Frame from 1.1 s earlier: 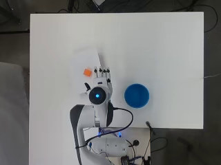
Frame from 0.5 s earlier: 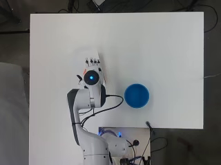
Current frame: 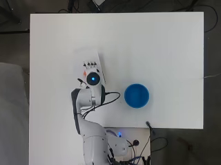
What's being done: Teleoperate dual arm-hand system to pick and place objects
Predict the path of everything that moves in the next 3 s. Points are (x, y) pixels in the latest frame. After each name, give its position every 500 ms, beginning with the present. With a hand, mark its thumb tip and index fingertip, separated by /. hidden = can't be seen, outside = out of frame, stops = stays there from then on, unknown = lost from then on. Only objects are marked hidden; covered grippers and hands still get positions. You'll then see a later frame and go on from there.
small orange cube: (88, 73) hidden hidden (136, 85) hidden hidden hidden
five-fingered robot hand: (78, 79)/(84, 63) (86, 71)/(91, 58) (94, 64)/(98, 53) (118, 74)/(123, 67) (129, 82)/(137, 75) (124, 81)/(135, 72) (119, 79)/(134, 68)

